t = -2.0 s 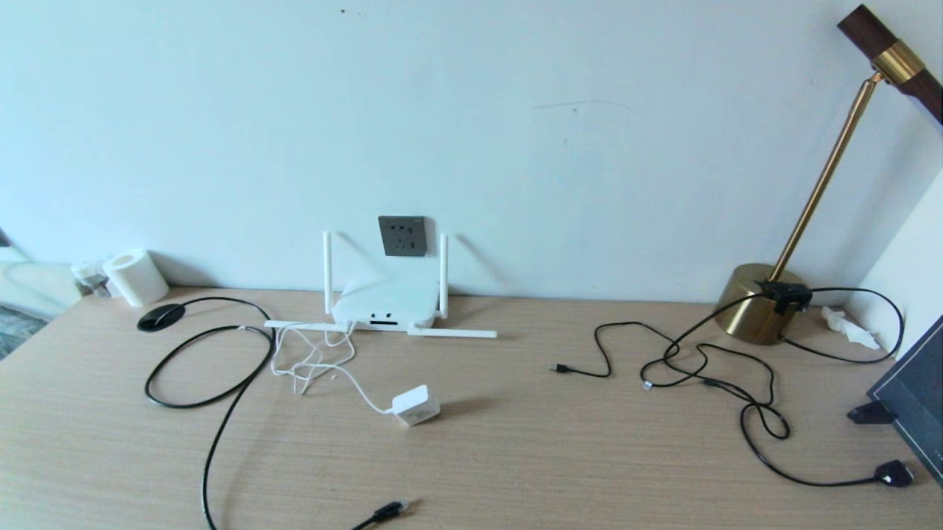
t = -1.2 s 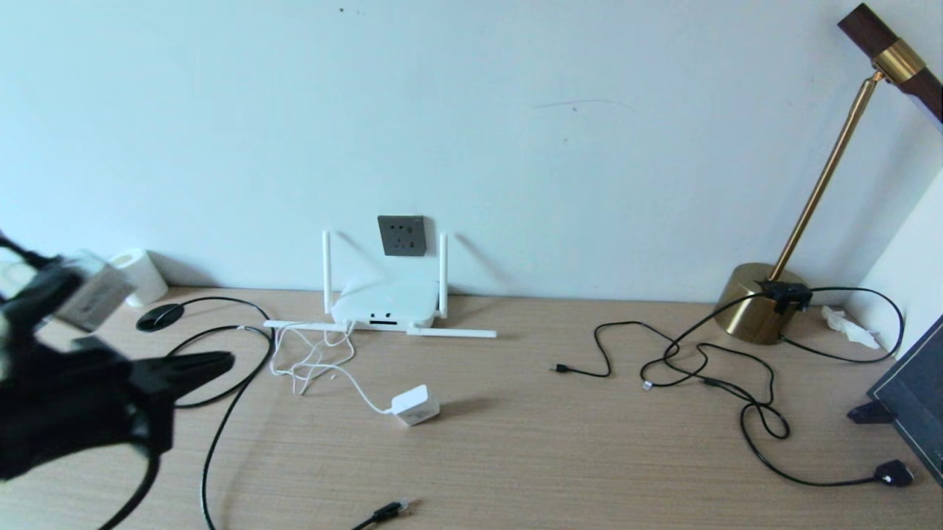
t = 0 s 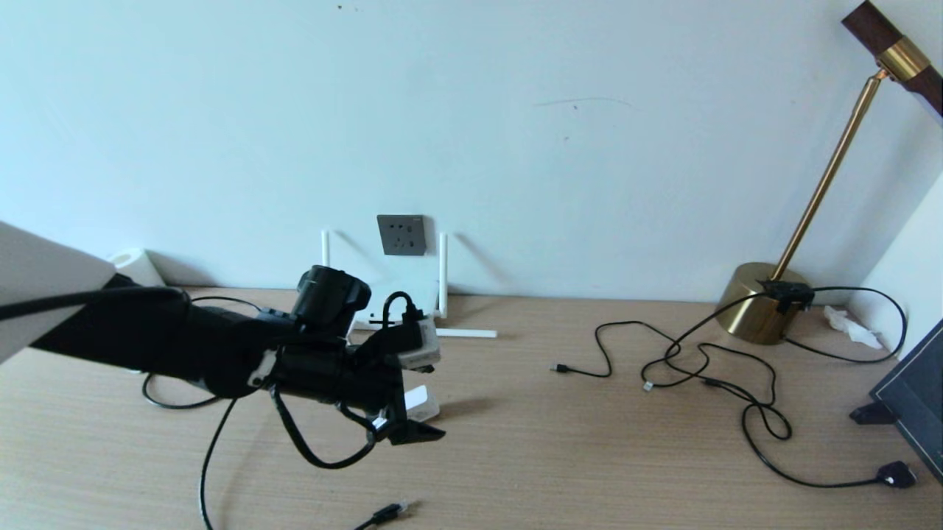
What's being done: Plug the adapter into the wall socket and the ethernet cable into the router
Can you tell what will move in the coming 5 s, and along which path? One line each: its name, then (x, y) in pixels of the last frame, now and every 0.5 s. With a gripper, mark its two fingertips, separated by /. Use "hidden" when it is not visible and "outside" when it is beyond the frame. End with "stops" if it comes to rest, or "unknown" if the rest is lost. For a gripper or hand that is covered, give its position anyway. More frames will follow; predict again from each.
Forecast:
white power adapter: (415, 405) (415, 405) (415, 405) (415, 405) (415, 405) (416, 405) (417, 404) (417, 388) (390, 347) (361, 304) (339, 266)
left gripper: (445, 433)/(433, 370) (405, 437)/(404, 370) (408, 427)/(407, 363) (424, 431)/(417, 370) (430, 432)/(422, 376) (428, 424)/(421, 381) (426, 412)/(418, 384) (427, 398)/(417, 370) (400, 351)/(385, 333) (370, 301)/(350, 293) (348, 257)/(323, 259)

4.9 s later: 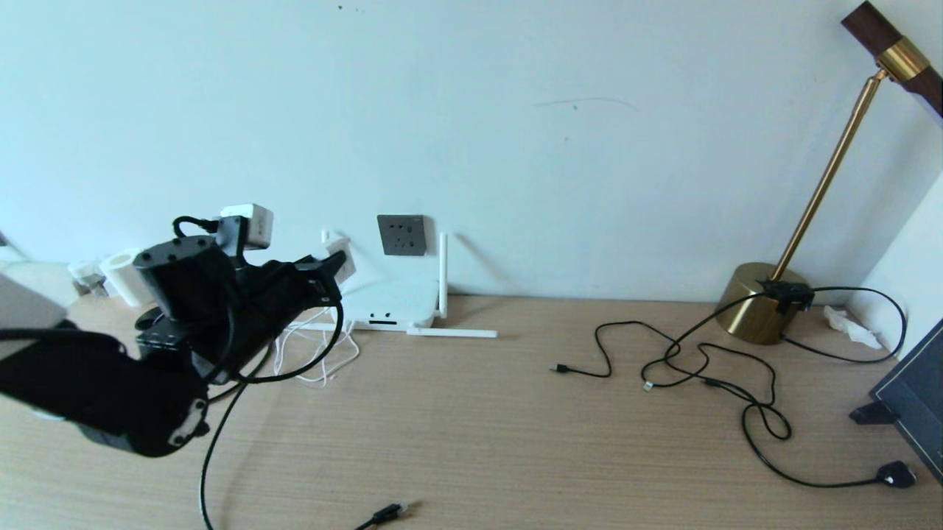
white power adapter: (336, 266) (357, 261) (377, 255) (392, 250) (383, 246) (375, 243) (373, 242) (378, 243) (386, 242) (393, 240) (395, 241)
left gripper: (345, 258)/(320, 259) (367, 256)/(341, 257) (389, 253)/(363, 255) (405, 251)/(379, 253) (397, 247)/(371, 249) (388, 244)/(363, 246) (387, 242)/(362, 244) (391, 243)/(366, 244) (399, 243)/(373, 244) (406, 242)/(381, 244) (407, 242)/(383, 245)

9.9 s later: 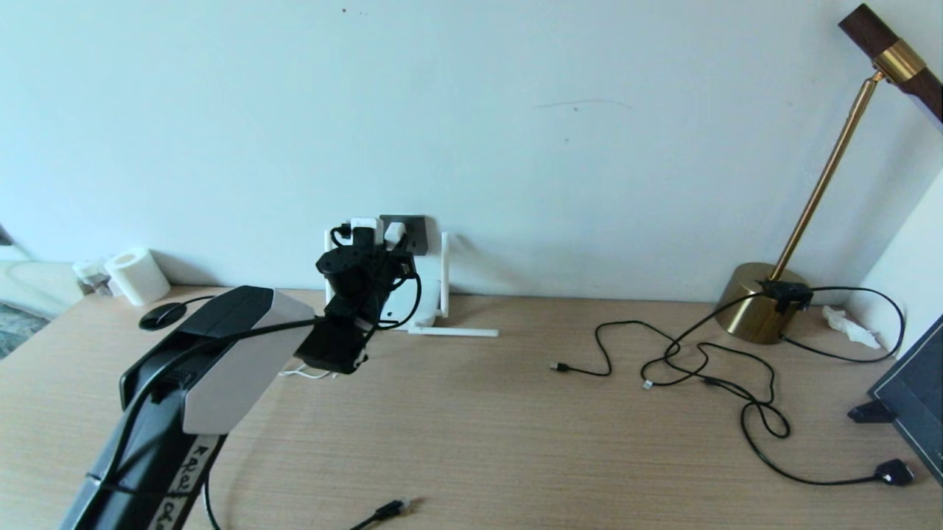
left gripper: (408, 236)/(382, 240) (408, 236)/(382, 240) (409, 236)/(381, 240) (413, 236)/(377, 240) (412, 236)/(367, 237) (411, 236)/(357, 234) (388, 285)/(327, 265) (319, 418)/(271, 404) (268, 504)/(247, 524) (271, 485)/(264, 506) (281, 483)/(273, 486)

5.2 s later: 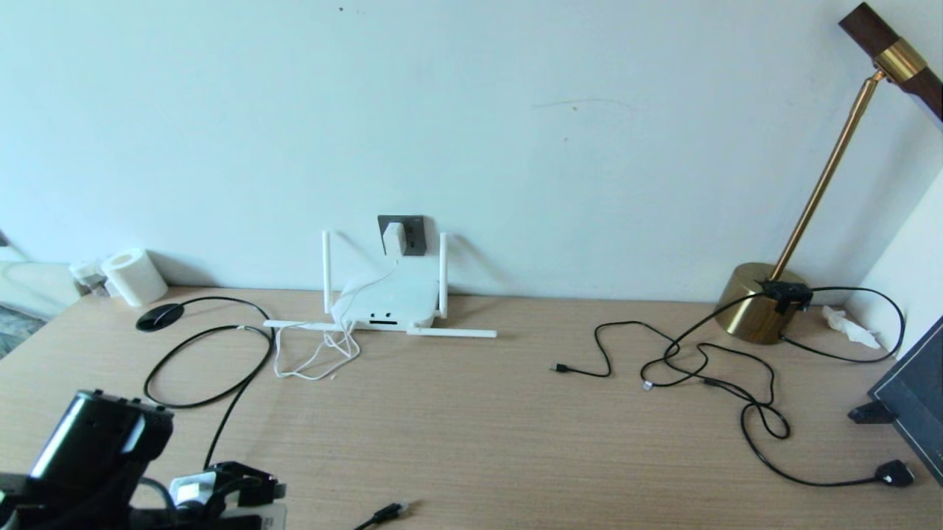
black ethernet cable: (236, 397) (236, 397) (236, 397) (236, 397) (236, 397) (236, 397) (236, 398) (238, 399) (239, 400) (252, 394) (278, 371)
left gripper: (286, 487)/(276, 480) (292, 485)/(282, 477) (298, 482)/(288, 474) (312, 486)/(302, 475) (342, 503)/(333, 482) (371, 520)/(364, 489) (388, 529)/(382, 496) (385, 529)/(379, 504) (382, 529)/(376, 512) (400, 483)/(394, 471) (451, 374)/(445, 363)

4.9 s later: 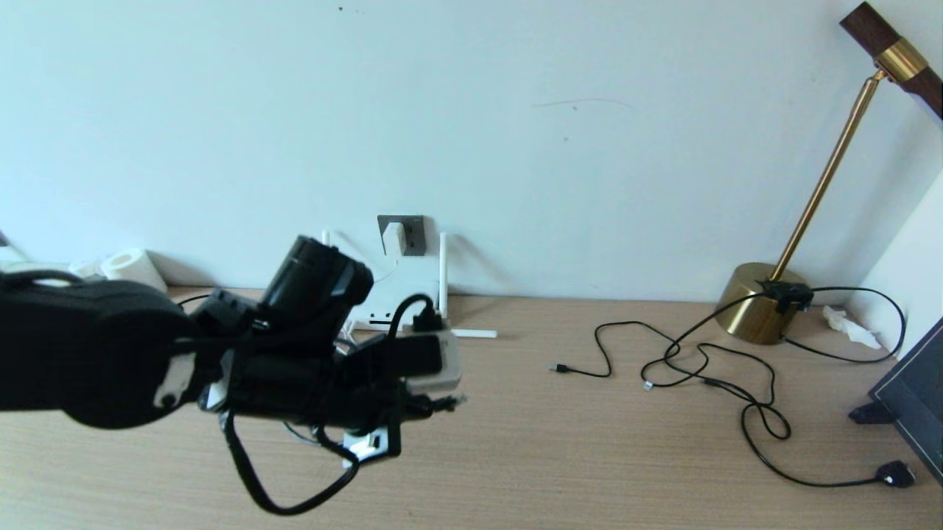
black ethernet cable: (270, 383) (298, 342) hidden hidden hidden hidden hidden hidden hidden hidden (427, 356)
left gripper: (432, 411)/(426, 399) (505, 284)/(498, 272) (589, 289)/(582, 274) (652, 335)/(645, 320) (670, 346)/(663, 331) (675, 352)/(667, 337) (670, 358)/(663, 343) (670, 358)/(663, 344) (663, 368)/(657, 353) (661, 374)/(634, 321) (638, 288)/(510, 317)
right gripper: outside outside outside outside (781, 353)/(796, 377) (688, 311)/(709, 360) (660, 302)/(685, 356) (668, 318)/(680, 346) (669, 333)/(673, 344) (665, 340)/(670, 351) (654, 345)/(659, 356)

